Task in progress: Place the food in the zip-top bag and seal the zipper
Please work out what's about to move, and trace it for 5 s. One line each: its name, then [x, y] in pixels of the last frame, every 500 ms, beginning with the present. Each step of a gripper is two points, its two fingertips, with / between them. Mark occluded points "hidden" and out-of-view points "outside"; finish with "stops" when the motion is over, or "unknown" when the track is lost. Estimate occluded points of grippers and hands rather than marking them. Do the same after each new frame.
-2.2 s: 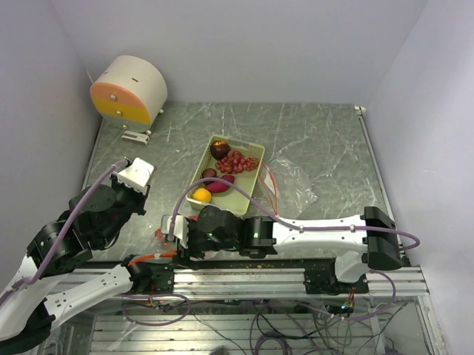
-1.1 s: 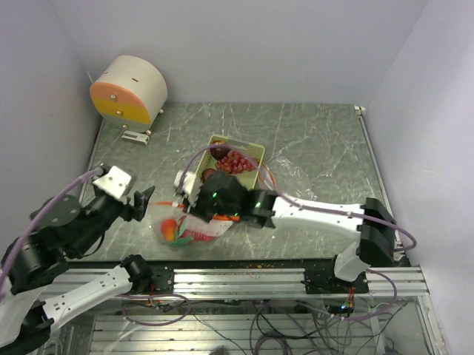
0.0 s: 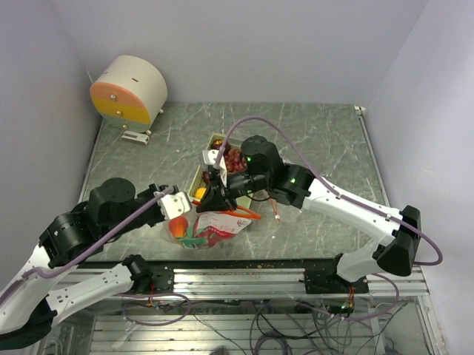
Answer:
clear zip bag with red and green food: [207, 225] [194, 235] [193, 237] [196, 236] [201, 232] [202, 232] [202, 230] [204, 225] [204, 224] [198, 217] [191, 213]
robot's left gripper: [177, 193]/[180, 198] [182, 200]/[182, 200] [187, 199]/[187, 199] [186, 199]/[186, 199] [186, 199]/[186, 199] [186, 198]/[186, 198] [186, 197]/[186, 197] [181, 195]/[181, 195] [182, 196]/[182, 196] [173, 190]/[173, 190] [171, 188]/[171, 188]
robot's right gripper: [197, 210]/[196, 209] [203, 208]/[202, 190] [189, 206]/[194, 189] [200, 200]/[210, 190] [194, 201]/[204, 192] [187, 209]/[195, 201] [193, 201]/[195, 199] [194, 203]/[197, 201] [202, 207]/[204, 205] [218, 218]/[220, 216] [223, 218]/[225, 215]

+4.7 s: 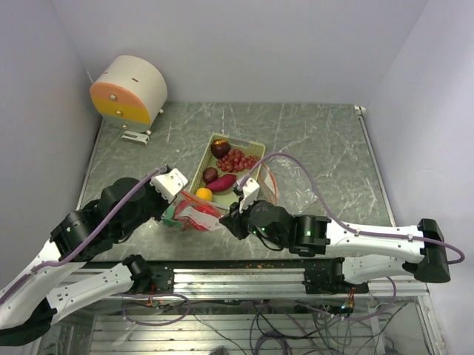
clear zip bag with red and green food: [194, 213] [188, 213] [179, 206] [146, 199] [139, 202] [137, 222] [136, 231] stops
clear zip bag with orange zipper: [287, 188] [287, 188] [287, 188] [287, 188] [287, 188] [287, 188] [287, 188] [287, 188] [288, 188] [284, 174] [257, 165]
robot's left gripper: [172, 188]/[172, 188] [167, 186]/[167, 186] [158, 180]/[158, 180] [111, 162]/[111, 162] [102, 174]/[115, 170] [97, 164]/[133, 159] [147, 162]/[176, 172] [156, 165]/[184, 177] [164, 168]/[190, 179] [182, 170]/[205, 180] [217, 165]/[237, 174]
robot's right gripper: [222, 218]/[224, 216] [220, 223]/[232, 213] [226, 216]/[246, 201] [229, 206]/[252, 193] [233, 205]/[254, 192] [240, 198]/[266, 188] [261, 182]/[287, 181] [266, 179]/[283, 180] [272, 186]/[283, 187] [281, 181]/[282, 181] [247, 167]/[248, 166]

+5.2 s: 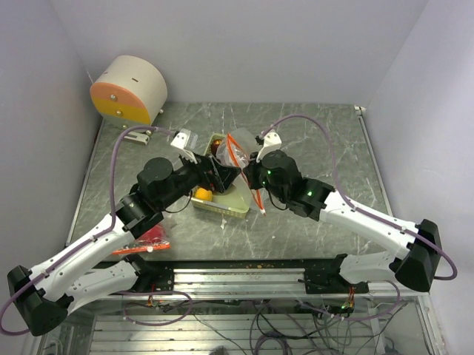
clear zip bag with orange zipper: [244, 164] [241, 164] [246, 159] [247, 158] [213, 155] [187, 156] [187, 166] [167, 157] [170, 161] [173, 163] [176, 163]
pale green basket: [227, 176] [227, 176] [227, 176] [227, 176] [227, 176] [227, 176] [227, 176] [227, 176] [234, 182] [239, 185] [240, 186]
purple sweet potato: hidden hidden hidden [221, 183] [221, 183] [221, 183] [221, 183] [221, 183] [230, 192] [235, 196] [237, 197]
bunch of red grapes: [236, 162] [236, 162] [236, 162] [236, 162] [236, 162] [236, 162] [236, 162] [236, 162] [234, 167] [233, 171] [233, 172]
dark red apple with yellow top: [220, 149] [220, 149] [220, 149] [220, 149] [220, 149] [220, 149] [220, 149] [220, 149] [214, 159] [212, 169] [212, 169]
small orange: [203, 195] [203, 195] [203, 195] [203, 195] [203, 195] [203, 195] [203, 195] [203, 195] [219, 209] [232, 218] [233, 218]
small dark maroon fruit: hidden hidden hidden hidden hidden hidden hidden [210, 175] [215, 188] [220, 197] [221, 198]
robot's left gripper: [220, 161]/[239, 169] [225, 164]/[240, 169] [222, 172]/[236, 175] [225, 175]/[225, 175] [188, 159]/[188, 159] [148, 164]/[148, 164] [157, 169]/[157, 169] [137, 163]/[137, 163] [142, 165]/[142, 165] stops
robot's right gripper: [244, 169]/[245, 169] [240, 171]/[241, 170] [238, 170]/[240, 170] [244, 168]/[246, 168] [250, 167]/[251, 167] [206, 170]/[207, 169] [193, 173]/[207, 164] [215, 182]/[229, 179] [239, 196]/[255, 194] [240, 193]/[257, 191] [231, 198]/[246, 195]

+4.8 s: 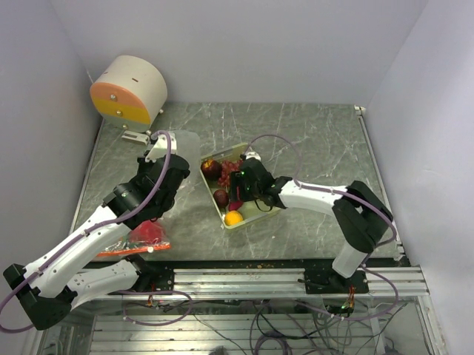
clear zip bag with orange zipper: [176, 163] [177, 163] [189, 167] [201, 169] [209, 167] [206, 171] [199, 160] [192, 160] [194, 170] [201, 171] [193, 157]
purple sweet potato: [236, 197] [238, 197] [234, 175] [219, 188] [210, 194] [200, 189] [202, 183] [203, 184] [201, 195] [198, 199] [195, 187]
robot's left gripper: [144, 166]/[144, 166] [146, 165]/[146, 165] [161, 166]/[161, 166] [185, 169]/[185, 169] [185, 168]/[185, 168] [190, 173]/[190, 173] [193, 172]/[193, 172] [190, 182]/[190, 182] [194, 185]/[194, 185] [192, 181]/[192, 181] [187, 181]/[187, 181]
robot's right gripper: [230, 195]/[246, 193] [235, 197]/[242, 196] [232, 177]/[240, 174] [210, 197]/[214, 190] [210, 195]/[215, 190] [197, 192]/[203, 187] [200, 183]/[210, 180] [201, 168]/[214, 166] [195, 179]/[213, 170] [208, 195]/[222, 187] [207, 182]/[208, 181]

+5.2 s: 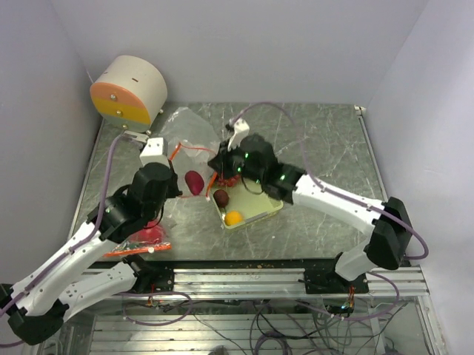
clear zip bag with orange zipper: [190, 152] [189, 162] [179, 190] [174, 192] [173, 186] [173, 186] [174, 186] [184, 183] [187, 184] [195, 179] [197, 176]
purple sweet potato: [194, 183] [182, 189] [169, 209] [166, 206] [159, 205] [159, 205] [160, 205] [171, 200] [177, 197] [180, 197] [189, 196]
bunch of red grapes: [233, 172] [233, 172] [233, 172] [233, 172] [232, 172] [232, 174] [238, 172] [240, 165] [228, 179] [209, 186] [194, 185]
robot's left gripper: [176, 176]/[176, 176] [158, 175]/[158, 175] [153, 177]/[153, 177] [158, 182]/[158, 182] [152, 176]/[152, 176] [152, 176]/[152, 176] [153, 176]/[153, 176] [167, 175]/[167, 175] [177, 174]/[177, 174] [179, 173]/[179, 173] [183, 178]/[183, 178]
robot's right gripper: [209, 163]/[210, 162] [216, 166]/[217, 165] [194, 202]/[195, 202] [212, 185]/[220, 179] [226, 177]/[244, 174] [222, 179]/[240, 177] [238, 179]/[241, 178] [240, 172]/[243, 170] [231, 187]/[232, 183] [213, 195]/[213, 191] [195, 192]/[196, 189]

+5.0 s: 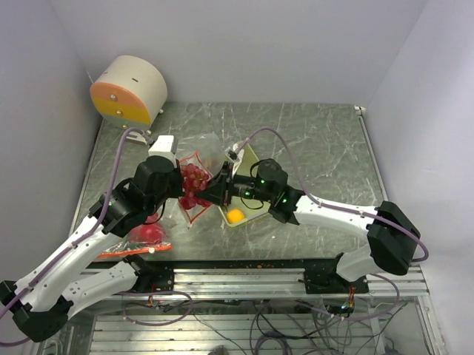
clear zip bag with orange zipper: [197, 177] [194, 170] [178, 188] [173, 199] [185, 205] [186, 206] stops
purple sweet potato: [188, 196] [196, 192] [177, 204] [172, 212] [181, 216] [181, 217] [180, 217] [180, 217] [181, 217] [183, 217] [185, 217]
bunch of red grapes: [194, 186] [199, 172] [179, 183] [174, 195] [188, 200] stops
dark red apple with yellow top: [212, 169] hidden hidden [212, 169] [212, 169] [211, 169] [213, 168] [220, 167] [200, 192] [198, 195] [197, 198]
robot's left gripper: [183, 178]/[183, 178] [187, 181]/[187, 181] [173, 175]/[173, 175] [168, 183]/[168, 183] [173, 188]/[173, 188] [172, 187]/[172, 187] [172, 187]/[172, 187] [172, 188]/[172, 188] [174, 186]/[174, 186] [183, 187]/[183, 187] [185, 191]/[185, 191]
robot's right gripper: [195, 192]/[196, 189] [202, 172]/[206, 171] [182, 184]/[200, 170] [199, 167]/[219, 151] [210, 177]/[232, 168] [203, 168]/[224, 160] [208, 170]/[221, 166] [214, 166]/[228, 158] [192, 195]/[199, 185] [183, 183]/[196, 176] [182, 188]/[204, 178]

